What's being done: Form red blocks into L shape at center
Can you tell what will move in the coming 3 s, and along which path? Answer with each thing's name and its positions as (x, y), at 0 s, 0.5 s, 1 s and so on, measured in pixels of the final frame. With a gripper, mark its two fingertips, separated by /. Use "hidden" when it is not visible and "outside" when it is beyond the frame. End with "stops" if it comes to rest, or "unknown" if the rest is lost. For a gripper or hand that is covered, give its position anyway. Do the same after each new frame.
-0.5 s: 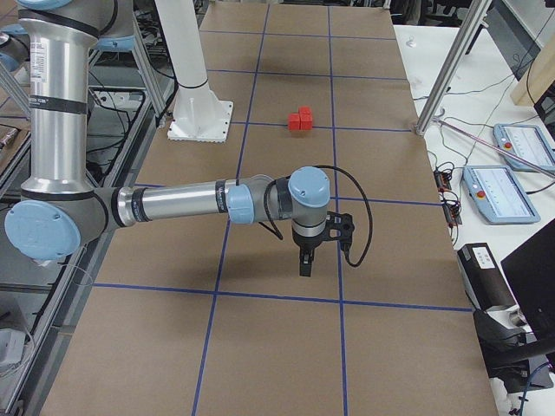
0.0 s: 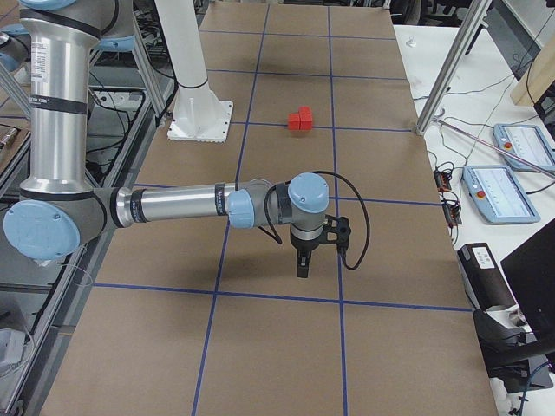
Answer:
robot's right gripper: (305, 243)/(303, 272) (308, 251)/(306, 280) (308, 253)/(306, 282) (308, 256)/(306, 284) stops

